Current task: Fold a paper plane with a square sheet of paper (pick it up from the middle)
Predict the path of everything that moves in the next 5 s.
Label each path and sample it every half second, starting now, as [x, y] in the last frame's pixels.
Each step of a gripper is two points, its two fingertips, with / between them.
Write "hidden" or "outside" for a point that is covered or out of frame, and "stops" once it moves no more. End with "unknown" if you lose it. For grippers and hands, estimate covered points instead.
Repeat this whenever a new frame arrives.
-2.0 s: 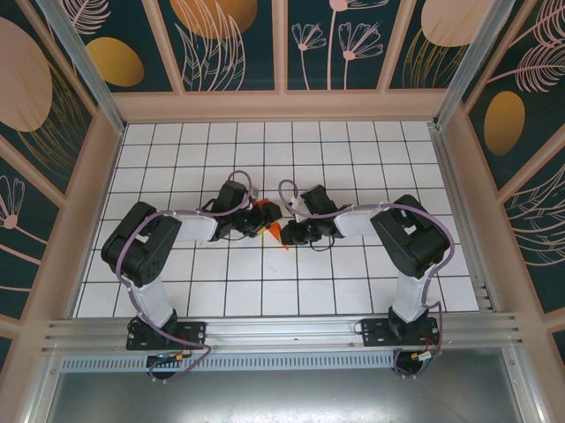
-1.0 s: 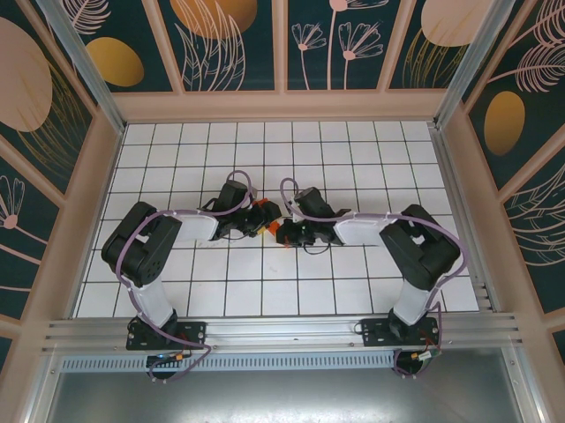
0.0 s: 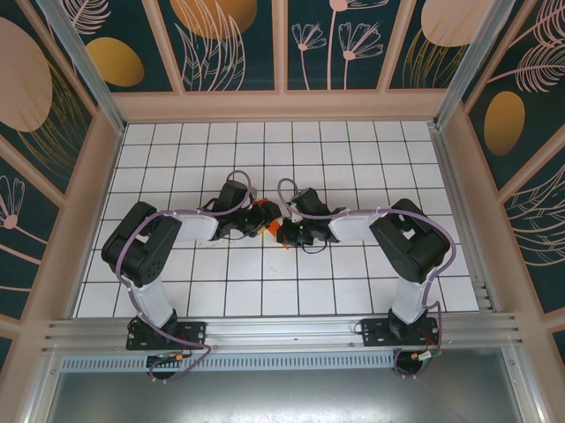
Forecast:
robot's left gripper: [268, 225]/[280, 215] [267, 225]/[279, 215] [266, 223]/[278, 215] [266, 218]/[269, 216] [271, 227]/[271, 226] [275, 231]/[275, 231] stops
robot's right gripper: [278, 239]/[279, 239] [280, 244]/[281, 244] [282, 247]/[282, 247] [282, 247]/[282, 247] [282, 247]/[282, 247] [282, 247]/[282, 247] [282, 246]/[283, 246] [280, 240]/[280, 240] [279, 239]/[279, 239] [284, 248]/[285, 248] [291, 260]/[292, 260]

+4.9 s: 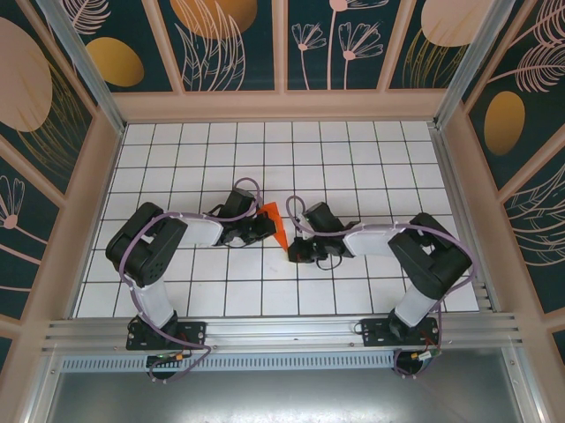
robot's left gripper: [274, 231]/[275, 231] [275, 230]/[275, 229] [275, 229]/[275, 229] [276, 218]/[279, 217] [274, 220]/[276, 220] [262, 207]/[264, 206] [240, 190]/[242, 189] [268, 207]/[268, 207] [267, 215]/[267, 214] [243, 192]/[244, 192] [228, 189]/[242, 182]
robot's right gripper: [289, 258]/[290, 258] [287, 234]/[288, 234] [285, 237]/[285, 237] [285, 238]/[285, 238] [285, 238]/[286, 238] [286, 238]/[286, 238] [286, 238]/[286, 238] [286, 238]/[286, 238] [286, 238]/[286, 238] [286, 238]/[286, 238] [284, 212]/[294, 214]

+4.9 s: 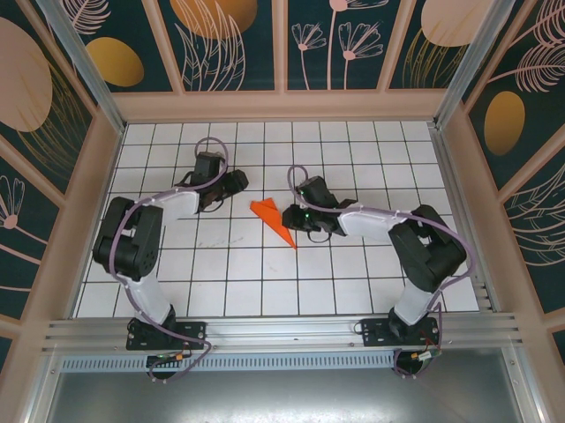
orange paper plane: [273, 219] [274, 219] [274, 219] [274, 219] [274, 220] [275, 223] [287, 203] [292, 223] [294, 226] stops
robot's left gripper: [231, 186]/[243, 180] [237, 209]/[257, 198] [259, 217]/[283, 208] [254, 221]/[276, 215] [258, 226]/[269, 220] [263, 223]/[263, 223] [276, 203]/[277, 203] [283, 222]/[283, 222] [284, 225]/[284, 225] stops
robot's right gripper: [285, 221]/[291, 222] [314, 192]/[334, 198] [326, 201]/[347, 207] [326, 203]/[347, 209] [326, 203]/[345, 209] [326, 203]/[345, 209] [323, 204]/[340, 209] [302, 215]/[313, 216] [296, 227]/[306, 227] [291, 234]/[302, 234] [293, 237]/[301, 237]

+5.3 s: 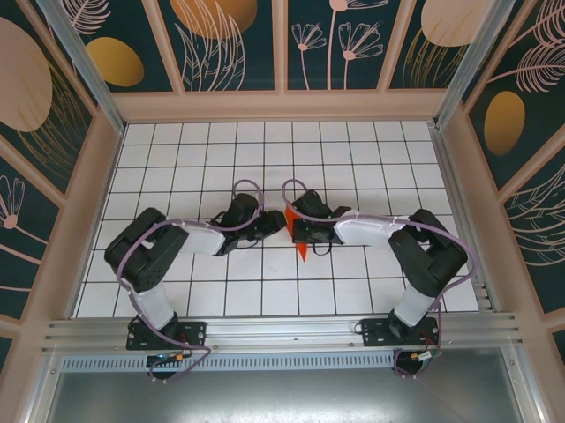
orange paper plane: [298, 226] [300, 220] [299, 219] [300, 202] [301, 181] [304, 173] stops
robot's left gripper: [276, 225]/[285, 221] [236, 203]/[261, 193] [222, 208]/[248, 197] [219, 210]/[246, 200] [213, 210]/[240, 200] [213, 211]/[240, 201] [212, 210]/[239, 200] [168, 184]/[197, 170] [138, 199]/[169, 185] [148, 194]/[180, 188] [152, 194]/[183, 190]
robot's right gripper: [300, 234]/[301, 234] [304, 228]/[305, 228] [301, 227]/[305, 227] [302, 226]/[303, 226] [305, 188]/[305, 188] [305, 180]/[308, 180] [303, 179]/[309, 179] [325, 137]/[352, 145] [403, 182]/[431, 198] [393, 187]/[423, 196] [380, 191]/[410, 195]

